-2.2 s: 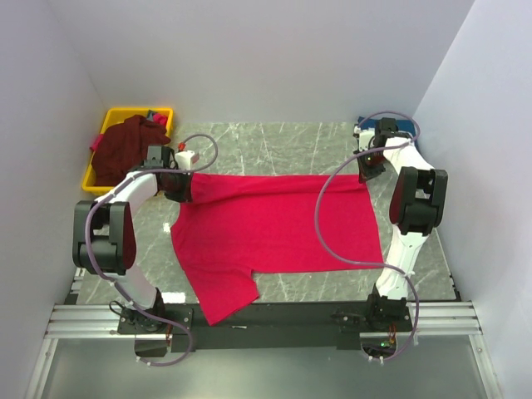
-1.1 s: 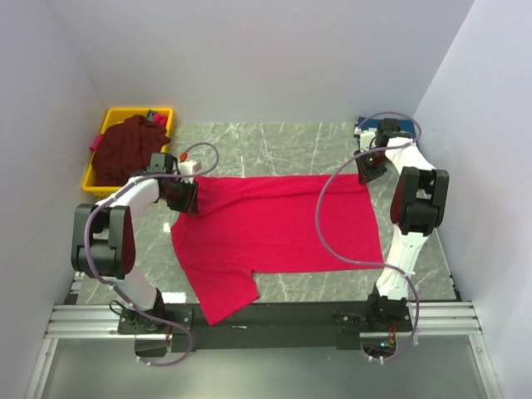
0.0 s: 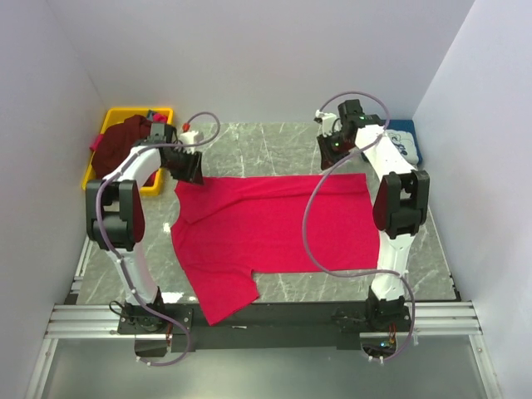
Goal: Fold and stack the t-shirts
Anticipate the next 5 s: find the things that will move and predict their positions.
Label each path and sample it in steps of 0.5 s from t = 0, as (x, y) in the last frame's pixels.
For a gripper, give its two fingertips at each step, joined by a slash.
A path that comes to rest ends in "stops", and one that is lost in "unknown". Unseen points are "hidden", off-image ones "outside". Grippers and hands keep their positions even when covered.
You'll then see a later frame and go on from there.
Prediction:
robot's left gripper: (196, 182)/(204, 184) (210, 183)/(218, 185) (220, 188)/(221, 188) (224, 195)/(224, 195) (216, 187)/(224, 191) (213, 181)/(221, 184) (218, 185)/(223, 187) (222, 189)/(222, 189) (231, 219)/(231, 219) (227, 210)/(235, 215) (193, 204)/(203, 207)
robot's right gripper: (322, 169)/(324, 168) (341, 178)/(343, 178) (345, 180)/(347, 179) (348, 179)/(350, 179) (350, 180)/(351, 179) (350, 180)/(352, 180) (352, 181)/(354, 180) (353, 181)/(355, 181) (358, 183)/(360, 183) (360, 183)/(363, 183) (346, 188)/(349, 187)

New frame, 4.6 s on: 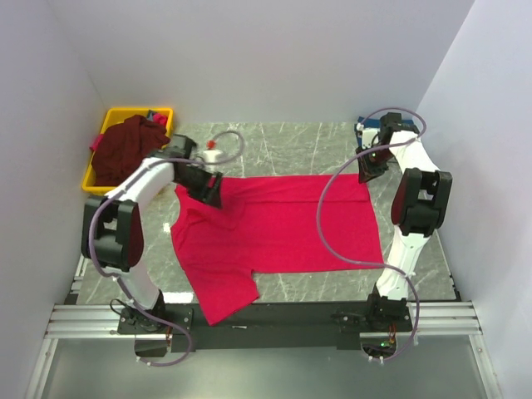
robot's left gripper: (213, 203)/(223, 208) (194, 212)/(202, 214) (203, 224)/(208, 227) (225, 222)/(233, 229) (232, 223)/(237, 227) (237, 226)/(237, 226) (242, 224)/(249, 229) (192, 185)/(203, 186) (184, 190)/(194, 190) (185, 198)/(190, 198) (196, 197)/(201, 198)
robot's right gripper: (360, 183)/(363, 182) (330, 191)/(333, 190) (325, 189)/(327, 188) (347, 187)/(350, 186) (353, 191)/(355, 191) (355, 192)/(357, 192) stops

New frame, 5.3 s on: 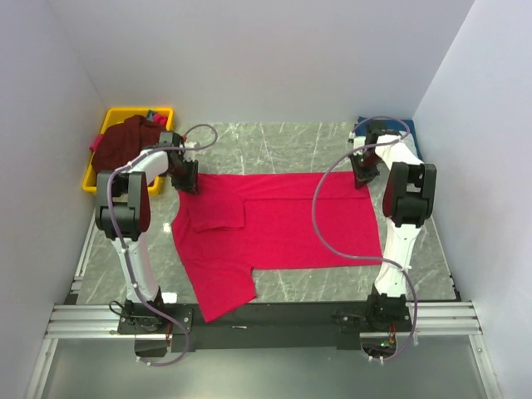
red t-shirt: (269, 229) (266, 225) (265, 224) (265, 224) (265, 224) (265, 224) (265, 223) (266, 221) (267, 209) (268, 203) (268, 202)
robot's left gripper: (194, 193)/(198, 193) (185, 187)/(199, 193) (183, 233)/(192, 244) (183, 238)/(191, 249) (179, 254)/(185, 264) (188, 258)/(192, 271) (190, 262)/(191, 266) (188, 259)/(188, 259) (188, 224)/(188, 224) (189, 206)/(189, 206) (189, 204)/(189, 204)
robot's right gripper: (356, 188)/(357, 188) (356, 180)/(363, 178) (372, 260)/(375, 256) (369, 262)/(372, 256) (370, 261)/(370, 261) (367, 251)/(367, 251) (370, 250)/(370, 250) (376, 251)/(376, 251) (377, 225)/(377, 225) (373, 206)/(373, 206) (369, 201)/(369, 201)

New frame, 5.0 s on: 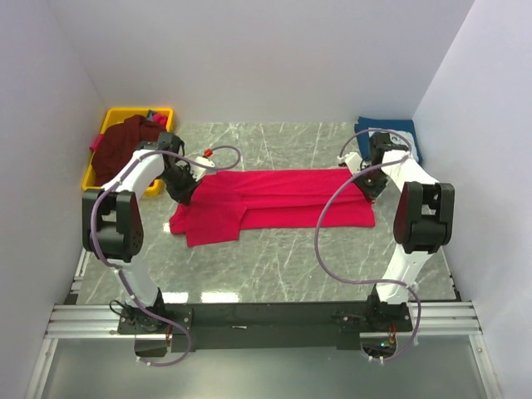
robot's left gripper: (189, 204)/(189, 204) (171, 200)/(180, 207) (170, 221)/(181, 227) (177, 233)/(177, 233) (169, 223)/(178, 232) (183, 248)/(185, 262) (190, 245)/(190, 256) (195, 246)/(194, 256) (196, 247)/(195, 254) (196, 244)/(195, 254) (194, 248)/(194, 248)
robot's right gripper: (369, 201)/(369, 201) (376, 200)/(383, 197) (367, 220)/(375, 219) (374, 223)/(374, 223) (375, 218)/(381, 217) (300, 216)/(304, 215) (241, 243)/(246, 241) (230, 250)/(236, 248) (230, 249)/(237, 248) (233, 245)/(241, 244) (239, 244)/(239, 244)

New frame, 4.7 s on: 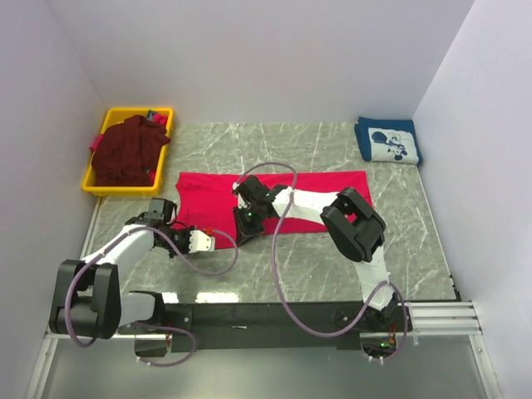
robot's left gripper: (196, 247)/(195, 251) (194, 241)/(194, 241) (191, 193)/(191, 193) (193, 176)/(193, 176) (196, 172)/(196, 172) (198, 172)/(198, 172) (195, 188)/(195, 188) (195, 204)/(198, 208) (206, 205)/(208, 206) (207, 203)/(207, 203) (206, 161)/(208, 161)
robot's right gripper: (237, 245)/(240, 244) (238, 237)/(238, 237) (231, 193)/(231, 193) (233, 192)/(233, 192) (235, 187)/(235, 187) (238, 187)/(238, 187) (241, 191)/(241, 191) (243, 199)/(252, 201) (300, 182)/(304, 181) (322, 202)/(325, 201) (283, 228)/(285, 227)

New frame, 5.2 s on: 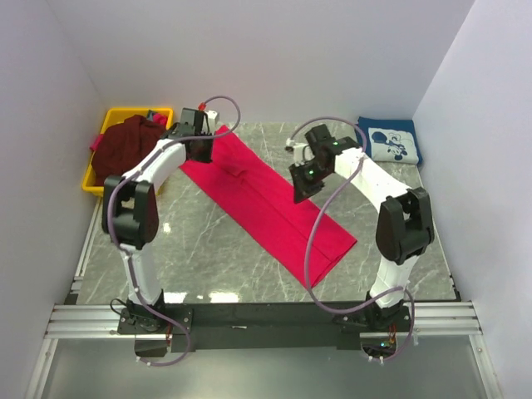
red t-shirt: (267, 204) (267, 204) (268, 214) (268, 224) (269, 227) (265, 222) (260, 211) (258, 205) stops
robot's left gripper: (208, 160)/(211, 160) (211, 182)/(213, 182) (216, 182)/(219, 182) (248, 169)/(251, 170) (240, 161)/(243, 161) (241, 192)/(243, 192) (236, 176)/(238, 176) (235, 170)/(240, 169) (176, 136)/(192, 145) (190, 219)/(196, 247) (220, 268)/(215, 292)
robot's right gripper: (294, 203)/(296, 203) (297, 224)/(297, 224) (267, 268)/(268, 267) (280, 203)/(282, 203) (270, 177)/(272, 178) (267, 188)/(269, 188) (268, 171)/(270, 172) (267, 157)/(273, 160) (294, 139)/(309, 133) (305, 237)/(314, 213) (299, 269)/(300, 247)

